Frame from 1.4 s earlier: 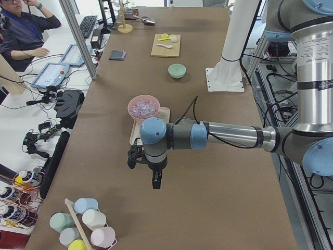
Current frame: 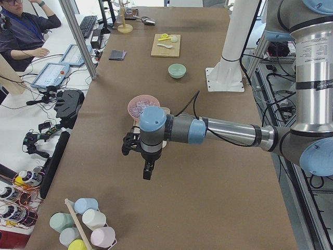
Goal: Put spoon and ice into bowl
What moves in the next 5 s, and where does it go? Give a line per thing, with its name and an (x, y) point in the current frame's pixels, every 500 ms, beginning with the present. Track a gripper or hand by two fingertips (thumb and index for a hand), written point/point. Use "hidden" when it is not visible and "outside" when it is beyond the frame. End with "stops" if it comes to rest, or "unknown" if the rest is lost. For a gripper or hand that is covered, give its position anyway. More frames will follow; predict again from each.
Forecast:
clear ice cube: (139, 110) hidden hidden hidden (139, 110) (139, 110) (139, 110) (139, 110) (139, 110) (141, 106) (142, 102)
robot's left gripper: (148, 178)/(153, 159) (131, 169)/(141, 153) (122, 160)/(133, 145) (124, 137)/(135, 124) (134, 115)/(142, 103) (139, 108)/(146, 98) (141, 109)/(147, 100) (140, 110)/(146, 102) (140, 110)/(145, 103) (141, 109)/(144, 104) (142, 106)/(144, 104)
robot's right gripper: (169, 6)/(167, 2) (165, 3)/outside (163, 5)/(159, 1) (161, 12)/(158, 9) (160, 22)/(158, 19) (159, 28)/(158, 24) stops

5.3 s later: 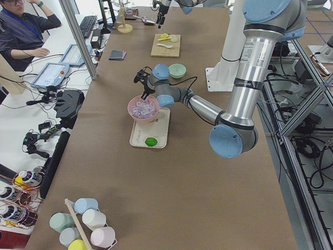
clear ice cube: (143, 99) (152, 90) (161, 82) (168, 79) (175, 75) stops
robot's left gripper: (143, 99)/(145, 96) (151, 82)/(152, 79) (169, 73)/(170, 70) (176, 72)/(177, 69) (176, 73)/(178, 66) (175, 67)/(178, 56) (162, 73)/(163, 62) (137, 107)/(144, 96) (118, 157)/(131, 144) (121, 169)/(135, 155) (123, 170)/(136, 157)
robot's right gripper: (159, 29)/(157, 25) (159, 29)/(157, 25) (158, 29)/(157, 25) (158, 30)/(157, 25) (158, 30)/(156, 25) (158, 31)/(157, 26) (158, 33)/(158, 28) (160, 38)/(160, 33) (161, 43)/(163, 39) (162, 47)/(164, 43) (162, 49)/(163, 47)

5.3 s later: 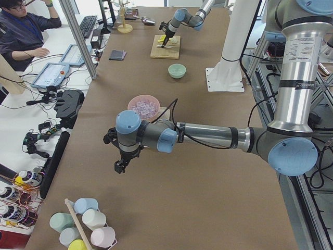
white spoon: (164, 47) (164, 48) (167, 53) (169, 58) (172, 64) (174, 68) stops
hand on the right: outside outside outside (36, 5)/(32, 4) (35, 7)/(30, 6) (32, 9)/(28, 7) (29, 10)/(24, 9) stops
robot's left gripper: (123, 171)/(136, 157) (123, 171)/(136, 157) (123, 171)/(136, 157) (123, 170)/(136, 156) (123, 170)/(136, 156) (123, 169)/(136, 156) (123, 169)/(136, 156) (130, 181)/(141, 166) (143, 193)/(147, 175) (148, 192)/(149, 173) (149, 193)/(150, 174)
robot's right gripper: (162, 49)/(162, 48) (161, 49)/(161, 48) (164, 53)/(164, 52) (171, 61)/(172, 60) (175, 65)/(175, 64) (172, 64)/(174, 61) (169, 63)/(173, 58) (164, 59)/(168, 54) (159, 55)/(163, 48) (153, 37)/(153, 31) (157, 16)/(154, 10)

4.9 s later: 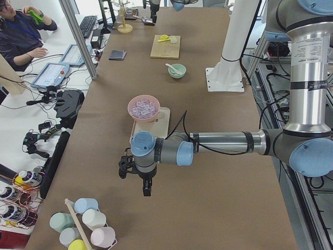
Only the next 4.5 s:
robot's left gripper: (148, 193)/(150, 174) (148, 193)/(150, 174) (148, 192)/(150, 173) (147, 189)/(149, 170) (148, 185)/(150, 166) stops
robot's right gripper: (155, 20)/(153, 13) (166, 9)/(164, 4) (171, 9)/(169, 4) (172, 6)/(171, 1) (172, 6)/(171, 1) (172, 6)/(171, 1) stops

